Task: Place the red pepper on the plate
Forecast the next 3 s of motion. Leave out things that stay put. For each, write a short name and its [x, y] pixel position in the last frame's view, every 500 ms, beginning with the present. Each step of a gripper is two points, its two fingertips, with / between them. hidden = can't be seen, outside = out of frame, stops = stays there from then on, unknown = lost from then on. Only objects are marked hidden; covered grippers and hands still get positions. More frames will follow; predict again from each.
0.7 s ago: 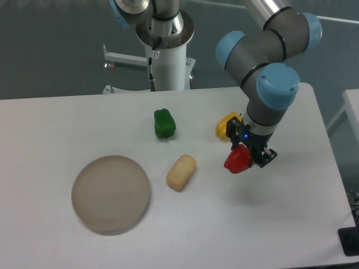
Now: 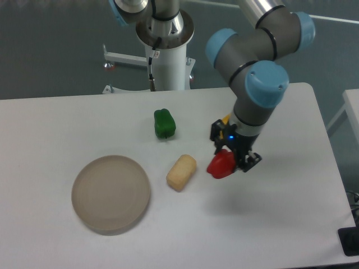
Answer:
red bell pepper: [222, 164] [169, 175] [117, 186] [103, 190] stops
robot gripper: [217, 153]/[234, 170] [165, 164]/[182, 181] [112, 176]/[129, 192] [98, 181]/[117, 197] [114, 181]/[137, 200] [165, 170]/[192, 193] [202, 158]/[230, 182]

